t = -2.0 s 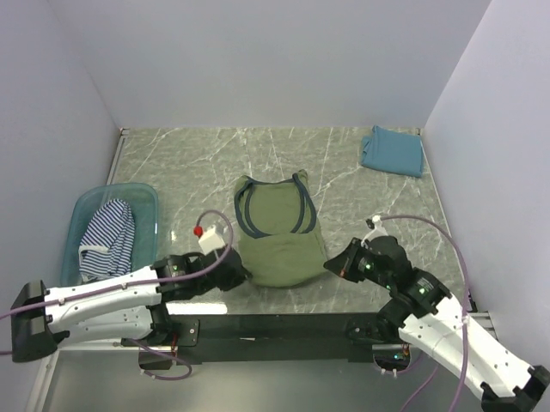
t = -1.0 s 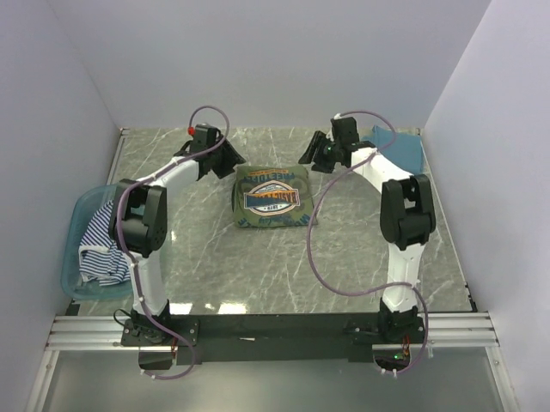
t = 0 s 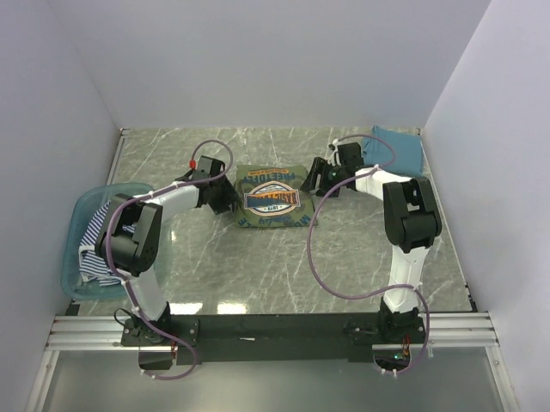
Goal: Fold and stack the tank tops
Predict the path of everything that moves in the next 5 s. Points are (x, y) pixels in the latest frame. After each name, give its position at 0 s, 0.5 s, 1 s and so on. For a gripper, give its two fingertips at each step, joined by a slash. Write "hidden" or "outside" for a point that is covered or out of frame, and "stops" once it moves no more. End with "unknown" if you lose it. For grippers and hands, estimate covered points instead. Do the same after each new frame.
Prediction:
olive green printed tank top: (273, 197) (273, 197) (281, 192) (303, 166) (335, 154) (360, 150) (374, 150) (382, 154) stops
blue and white striped tank top: (107, 242) (107, 242) (107, 242) (107, 242) (107, 242) (107, 242) (107, 242) (107, 242) (107, 242) (107, 242) (140, 211)
robot's left gripper: (230, 208)/(240, 201) (230, 210)/(239, 204) (228, 207)/(240, 199) (218, 190)/(229, 183) (218, 200)/(229, 195) (219, 198)/(231, 193) (222, 198)/(232, 194) (222, 199)/(234, 194) (143, 194)/(155, 178) (118, 237)/(125, 219) (115, 224)/(115, 224)
robot's right gripper: (302, 189)/(316, 194) (290, 191)/(302, 194) (298, 192)/(298, 192) (319, 146)/(319, 146) (355, 137)/(355, 137) (378, 126)/(378, 126) (404, 125)/(404, 125) (393, 135)/(418, 139) (285, 178)/(311, 177) (259, 221)/(284, 214) (262, 227)/(285, 221)

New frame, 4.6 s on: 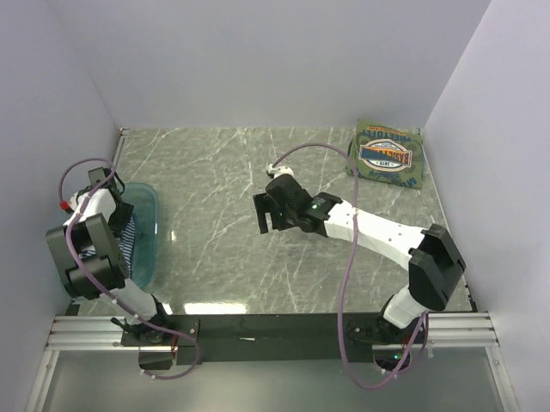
blue and white striped tank top: (107, 242) (152, 200) (196, 158) (230, 154) (255, 179) (281, 204) (299, 209) (317, 214) (322, 217) (322, 218) (305, 211)
robot's left gripper: (119, 240)/(126, 222) (111, 218)/(111, 218) (136, 114)/(136, 114) (260, 150)/(274, 144) (235, 201)/(247, 196) (244, 230)/(255, 226) (246, 229)/(256, 225) (262, 238)/(273, 235) (277, 232)/(291, 229) (260, 248)/(275, 243) (259, 229)/(259, 229)
robot's right gripper: (261, 224)/(286, 217) (262, 227)/(285, 220) (276, 204)/(302, 200) (316, 193)/(345, 195) (305, 232)/(331, 232) (305, 216)/(321, 218) (310, 206)/(310, 206) (357, 150)/(357, 150) (355, 160)/(355, 160) (358, 165)/(358, 165) (359, 168)/(359, 168)

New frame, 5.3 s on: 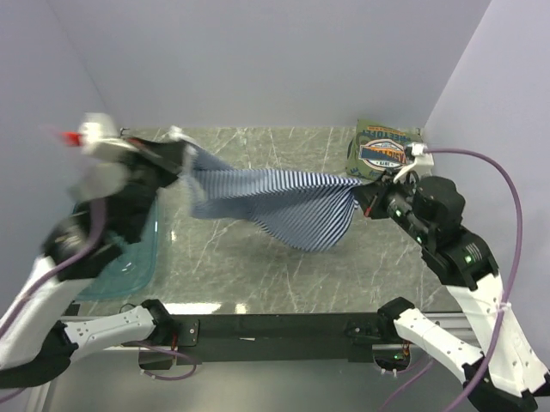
blue and white striped tank top: (270, 197) (272, 200) (274, 202) (276, 203) (276, 203) (277, 199) (280, 206) (283, 208) stops
robot's left gripper: (190, 140)/(190, 140) (255, 81)/(256, 81) (247, 166)/(259, 160) (220, 233)/(226, 228) (218, 255)/(226, 249) (224, 242)/(224, 242) (215, 226)/(225, 219) (217, 267)/(225, 262) (232, 262)/(233, 261) (236, 252)/(237, 251) (225, 270)/(227, 268)
robot's right gripper: (353, 187)/(353, 187) (324, 213)/(324, 213) (330, 231)/(339, 235) (338, 233)/(338, 233) (340, 223)/(340, 223) (343, 213)/(343, 213) (342, 210)/(350, 214) (343, 229)/(354, 234) (343, 238)/(353, 243) (342, 235)/(352, 240) (343, 231)/(353, 236)

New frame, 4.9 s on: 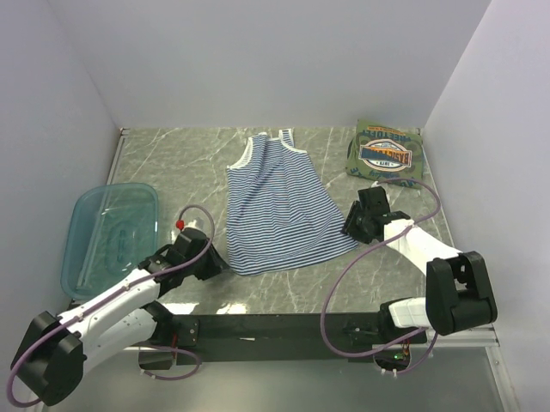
robot's left gripper: (224, 268)/(228, 266) (228, 268)/(232, 266) (234, 264)/(238, 262) (236, 261)/(242, 259) (239, 255)/(244, 254) (238, 255)/(238, 255) (221, 270)/(225, 268) (213, 278)/(220, 274) (222, 266)/(227, 264) (222, 269)/(227, 267) (227, 266)/(227, 266)
robot's right gripper: (343, 231)/(353, 236) (343, 232)/(354, 237) (344, 233)/(354, 238) (344, 233)/(354, 238) (343, 234)/(354, 238) (344, 233)/(354, 238) (347, 233)/(357, 238) (347, 240)/(357, 245) (346, 244)/(357, 249) (346, 244)/(357, 249) (348, 247)/(348, 247)

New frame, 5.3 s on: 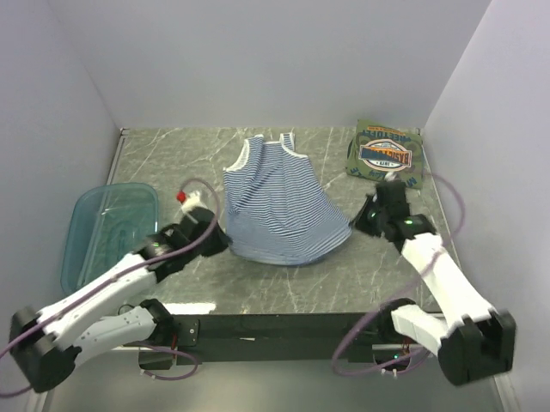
blue and white striped tank top: (279, 204) (280, 196) (271, 185) (264, 98) (273, 167) (282, 189) (281, 191) (279, 199) (276, 209) stops
robot's left gripper: (230, 239)/(230, 239) (177, 155)/(177, 155) (204, 97)/(204, 97) (181, 71)/(181, 71) (203, 248)/(210, 236) (223, 214)/(226, 211) (239, 239)/(239, 239) (242, 262)/(242, 262) (233, 272)/(239, 268) (183, 187)/(192, 178) (179, 176)/(186, 169)
robot's right gripper: (352, 223)/(352, 223) (414, 147)/(414, 147) (344, 102)/(344, 102) (350, 87)/(350, 87) (339, 236)/(352, 243) (336, 222)/(349, 228) (333, 224)/(344, 230) (335, 237)/(345, 244) (334, 246)/(343, 252) (241, 274)/(250, 273) (227, 286)/(235, 283)

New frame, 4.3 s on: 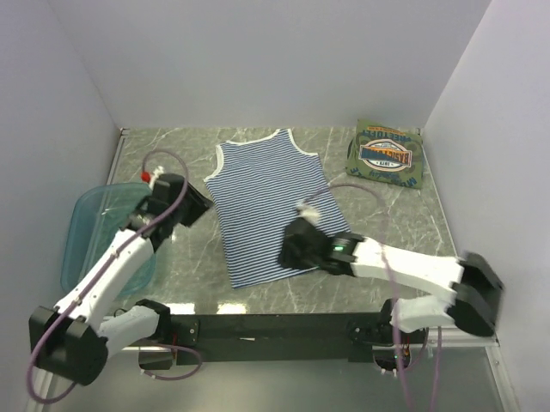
blue and white striped tank top: (276, 209) (276, 209) (276, 209) (276, 209) (271, 218) (271, 221) (269, 223) (262, 233) (269, 232) (274, 232) (274, 232)
robot's left gripper: (203, 211)/(212, 203) (176, 172)/(184, 164) (184, 185)/(191, 179) (188, 190)/(194, 184) (199, 216)/(205, 208) (197, 209)/(202, 204) (194, 208)/(194, 208) (191, 199)/(191, 199) (223, 184)/(223, 184) (242, 189)/(242, 189) (242, 187)/(253, 180)
robot's right gripper: (278, 260)/(288, 260) (225, 287)/(234, 284) (232, 283)/(240, 280) (234, 284)/(234, 284) (234, 303)/(234, 303) (237, 311)/(237, 311) (232, 313)/(232, 313) (225, 306)/(225, 306) (259, 295)/(259, 295) (274, 299)/(274, 299) (273, 296)/(283, 296)

